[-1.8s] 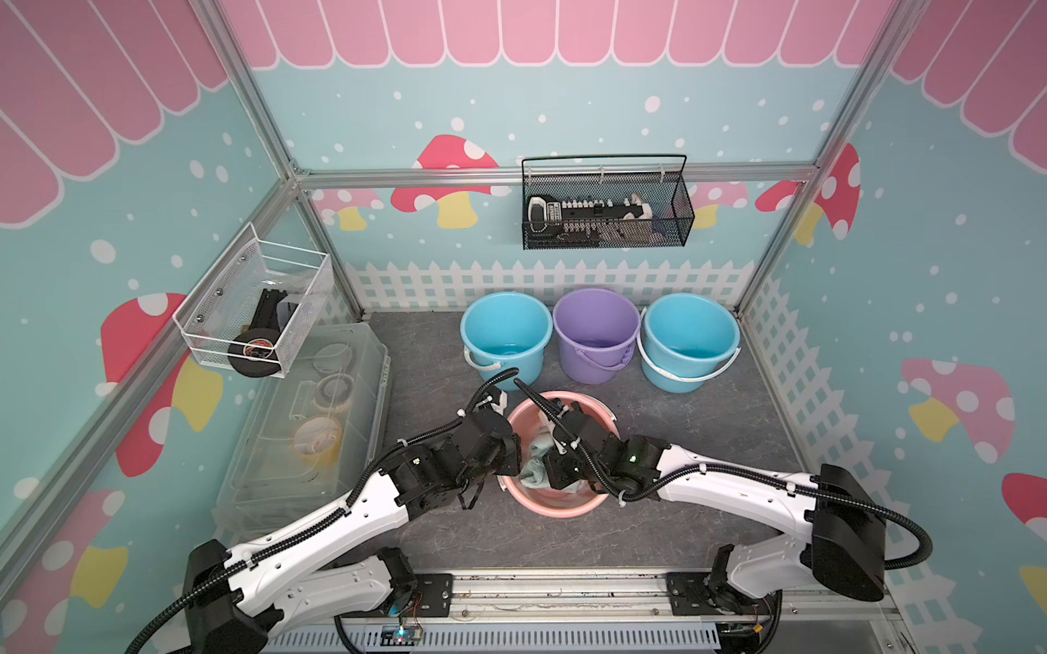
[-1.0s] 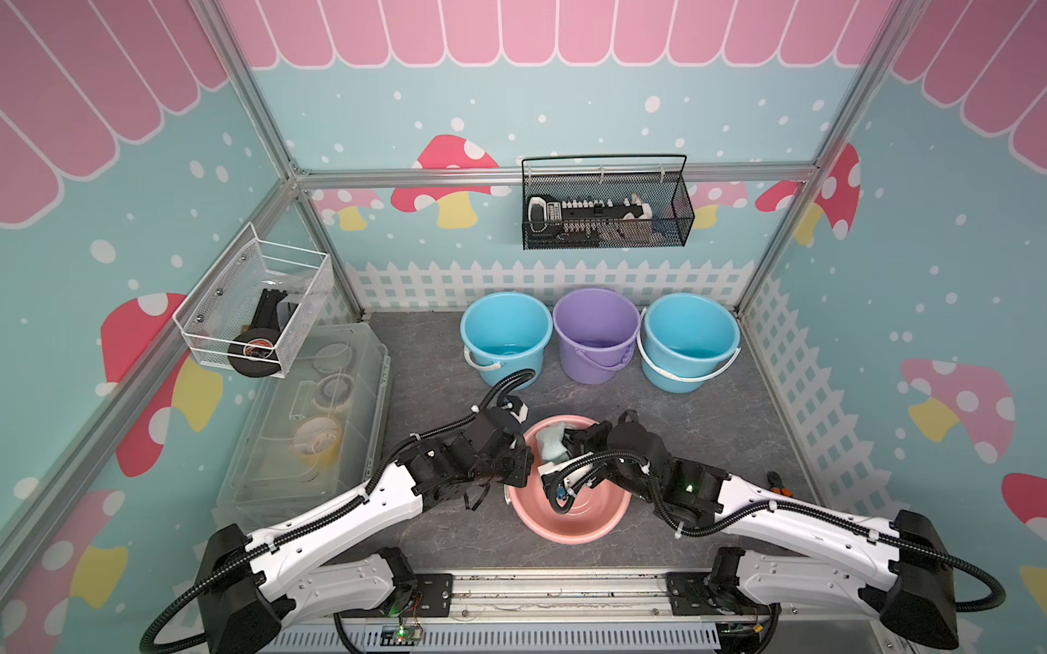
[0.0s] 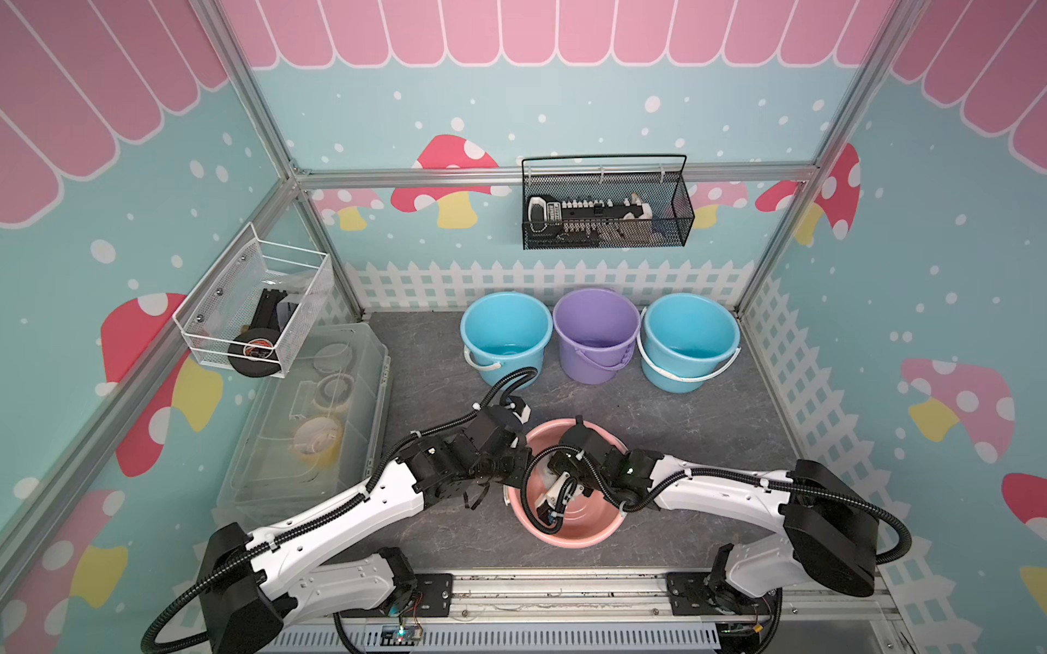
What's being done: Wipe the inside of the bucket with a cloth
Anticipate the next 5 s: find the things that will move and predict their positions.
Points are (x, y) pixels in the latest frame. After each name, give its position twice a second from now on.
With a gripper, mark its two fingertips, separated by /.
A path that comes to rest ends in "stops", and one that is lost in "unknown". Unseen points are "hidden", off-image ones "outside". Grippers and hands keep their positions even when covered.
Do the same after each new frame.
pale green cloth: (556, 486) (561, 473) (566, 459) (586, 471) (584, 491) (553, 509) (549, 471) (580, 466) (590, 500) (566, 507) (565, 474)
robot's right gripper: (554, 461)/(554, 460) (574, 432)/(573, 432) (562, 439)/(561, 439) (565, 432)/(564, 432) (611, 484)/(610, 483) (551, 518)/(551, 516) (549, 444)/(549, 443) (586, 422)/(585, 421) (619, 478)/(618, 477) (567, 514)/(566, 512) (563, 434)/(562, 433)

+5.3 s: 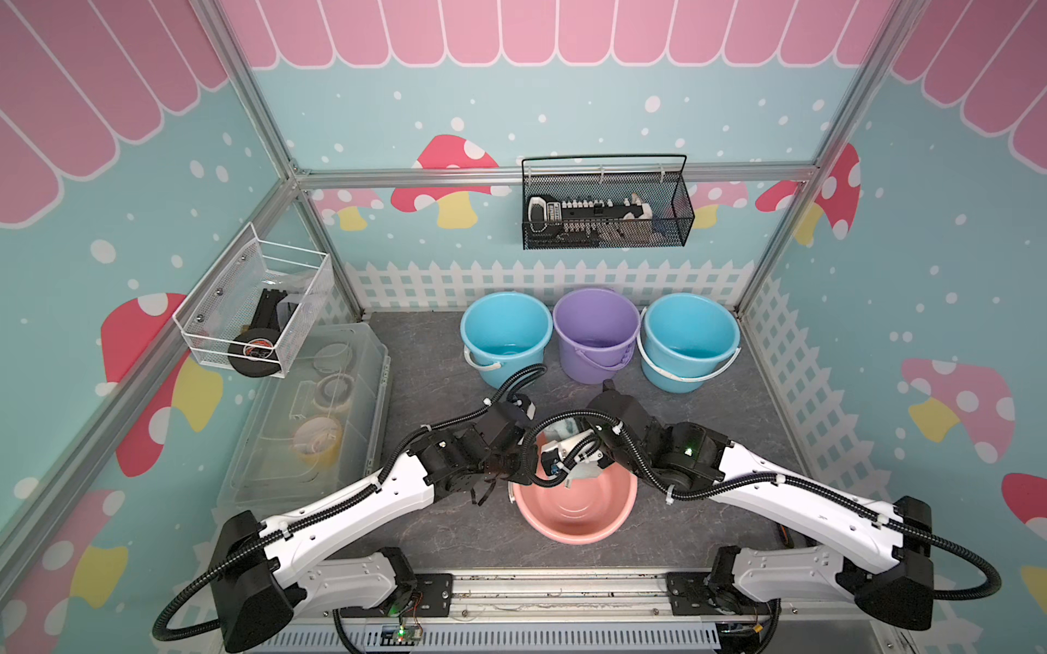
pink bucket: (574, 481) (568, 479) (574, 467) (562, 451) (513, 420) (451, 373) (431, 301) (419, 282) (443, 304) (452, 327) (442, 334)
blue bucket: (505, 340) (505, 340) (505, 340) (505, 340) (505, 340) (505, 340) (505, 340) (508, 340) (523, 341) (538, 343) (538, 343)
purple bucket: (595, 335) (595, 335) (595, 335) (595, 335) (595, 335) (595, 335) (595, 335) (598, 335) (611, 335) (627, 335) (627, 335)
blue bucket: (689, 342) (689, 342) (689, 342) (689, 342) (689, 342) (689, 342) (689, 342) (691, 342) (702, 342) (718, 343) (718, 343)
pale green cloth: (569, 450) (599, 486) (572, 492) (561, 450) (589, 399) (626, 374) (625, 370) (623, 368) (620, 369) (608, 372) (607, 373)
robot's left gripper: (532, 459)/(537, 460) (528, 458)/(533, 459) (534, 447)/(540, 448) (525, 435)/(530, 436) (467, 427)/(472, 425) (401, 390)/(406, 387) (380, 312)/(385, 308) (376, 303)/(380, 298) (412, 322)/(415, 318) (423, 349)/(426, 345) (413, 356)/(419, 346)
robot's right gripper: (581, 415)/(580, 414) (621, 461)/(621, 460) (581, 499)/(580, 498) (562, 434)/(562, 433) (626, 367)/(628, 366) (642, 360)/(644, 359) (647, 352)/(648, 351) (645, 350)/(647, 350) (643, 351)/(644, 350) (629, 357)/(630, 356) (628, 358)/(629, 357)

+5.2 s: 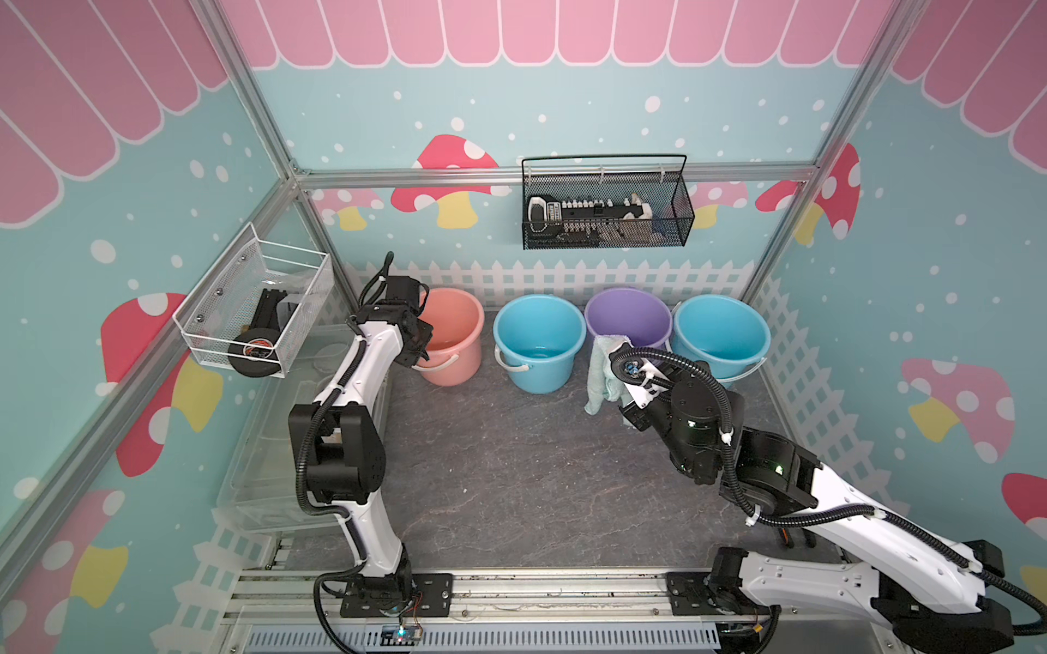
blue bucket: (538, 343) (538, 343) (538, 343) (538, 343) (541, 346) (539, 351) (535, 392) (536, 426) (544, 436) (552, 442) (557, 447)
pale green cloth: (607, 373) (617, 377) (625, 382) (633, 383) (634, 384) (634, 388) (622, 392) (595, 380) (578, 382) (569, 399) (566, 428)
robot's left gripper: (410, 355)/(418, 341) (428, 337)/(440, 319) (487, 351)/(503, 337) (504, 355)/(517, 347) (504, 352)/(508, 349) (499, 359)/(503, 357) (486, 392)/(490, 390) (492, 432)/(497, 430) (498, 435)/(503, 434) (506, 440)/(511, 439) (512, 439)/(517, 438)
robot's right gripper: (628, 357)/(630, 356) (639, 353)/(641, 352) (644, 356)/(646, 356) (655, 359)/(657, 358) (656, 362)/(658, 361) (658, 365)/(659, 365) (639, 368)/(641, 368) (618, 351)/(619, 350) (594, 358)/(595, 357) (578, 373)/(579, 372) (568, 415)/(569, 414)

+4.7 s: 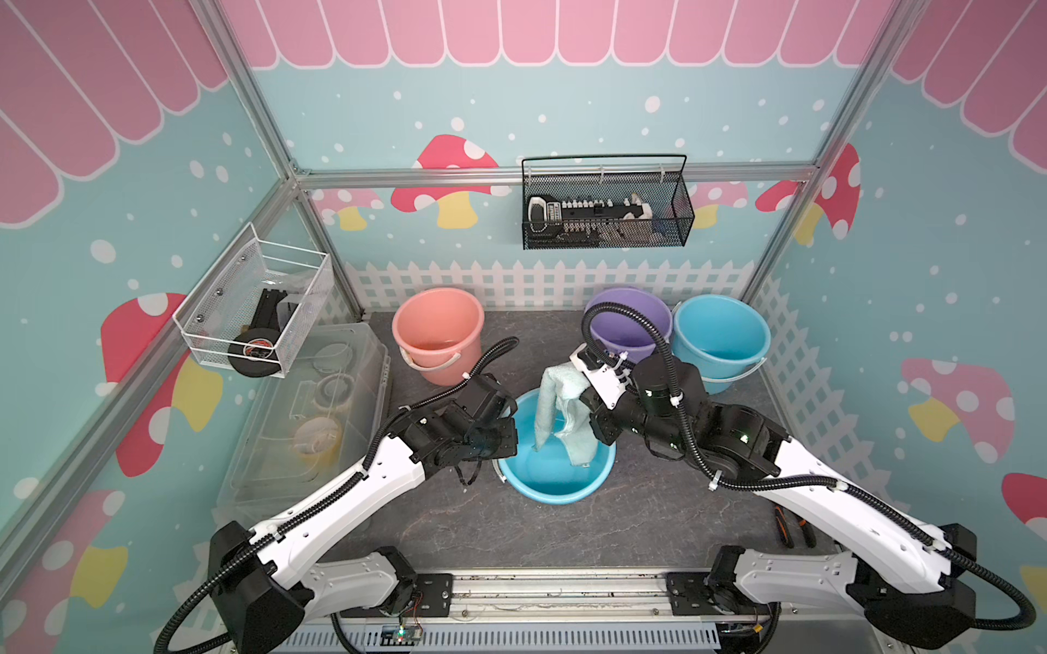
blue bucket: (555, 445) (558, 448) (564, 455) (569, 467) (565, 467) (565, 470) (561, 476) (560, 474) (562, 469) (569, 473) (569, 475)
pale green cloth: (566, 410) (565, 443) (569, 473) (575, 484) (571, 485) (581, 493) (566, 505) (555, 492) (565, 482) (576, 494) (570, 499)
robot's left gripper: (509, 440)/(514, 439) (515, 435)/(520, 435) (523, 438)/(528, 439) (535, 448)/(539, 450) (522, 442)/(527, 443) (520, 449)/(525, 450) (520, 451)/(525, 452) (519, 447)/(524, 449) (521, 441)/(526, 443) (527, 449)/(532, 450) (528, 450)/(533, 452)
robot's right gripper: (574, 389)/(575, 388) (564, 433)/(564, 432) (573, 451)/(572, 450) (556, 460)/(555, 459) (563, 440)/(562, 439) (581, 479)/(581, 478) (554, 506)/(554, 505) (541, 464)/(540, 463) (559, 439)/(558, 438) (585, 476)/(584, 475) (557, 501)/(556, 499)

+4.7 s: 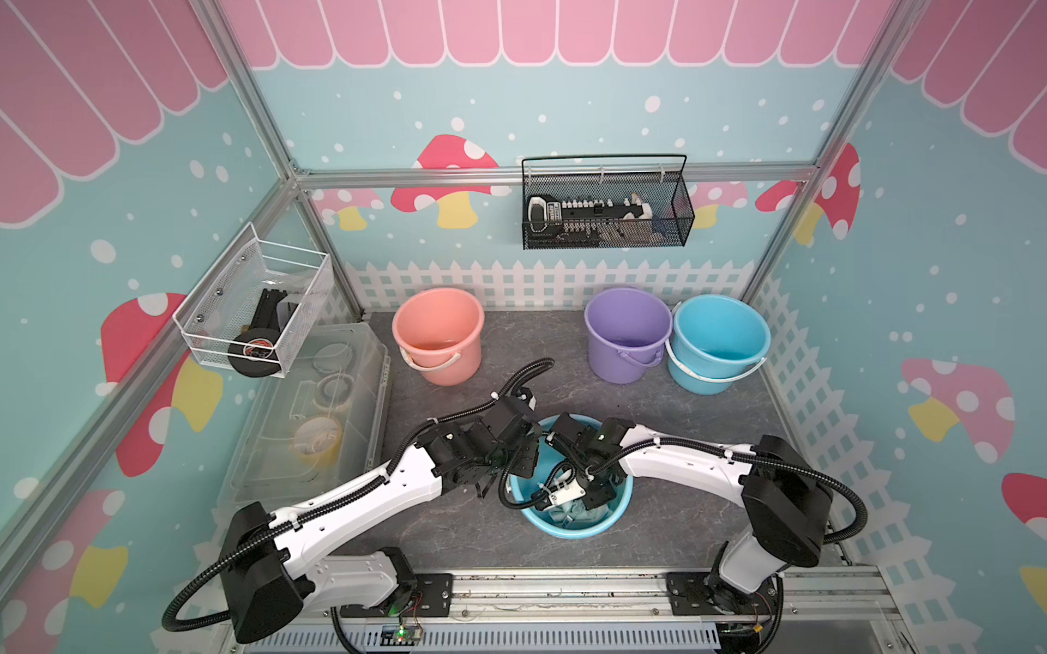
pale green cloth: (578, 502) (566, 497) (564, 490) (578, 493) (576, 499) (560, 500) (565, 477) (566, 438) (559, 454) (558, 480) (572, 480)
robot's right gripper: (579, 494)/(579, 493) (548, 493)/(548, 491) (553, 456)/(552, 454) (583, 463)/(583, 462) (583, 510)/(582, 509) (553, 492)/(552, 491) (575, 448)/(575, 446) (573, 418)/(573, 417) (567, 434)/(567, 433) (558, 455)/(558, 454) (576, 452)/(575, 451)

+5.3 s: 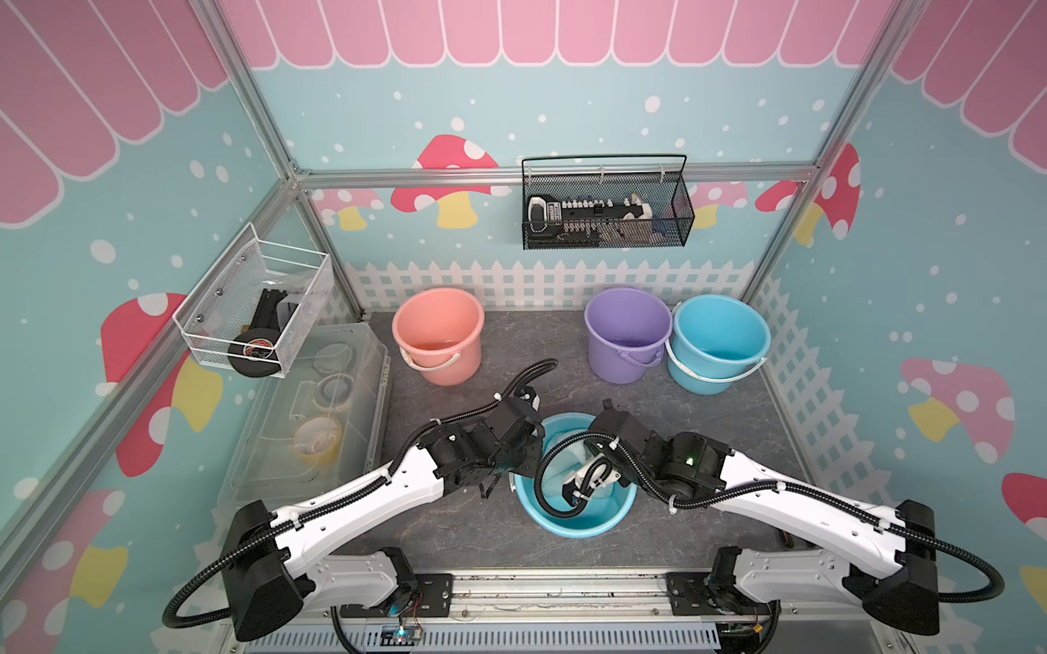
pale green cloth: (584, 468) (574, 476) (579, 487) (574, 483) (586, 469) (594, 479) (588, 490) (577, 489) (576, 489) (577, 491) (573, 497)
robot's right gripper: (597, 438)/(596, 437) (593, 439)/(592, 438) (580, 461)/(580, 460) (577, 457)/(576, 456) (606, 445)/(606, 443) (615, 463)/(616, 462) (610, 470)/(611, 469) (598, 471)/(599, 470) (596, 473)/(597, 473) (593, 471)/(594, 470) (573, 506)/(574, 505)

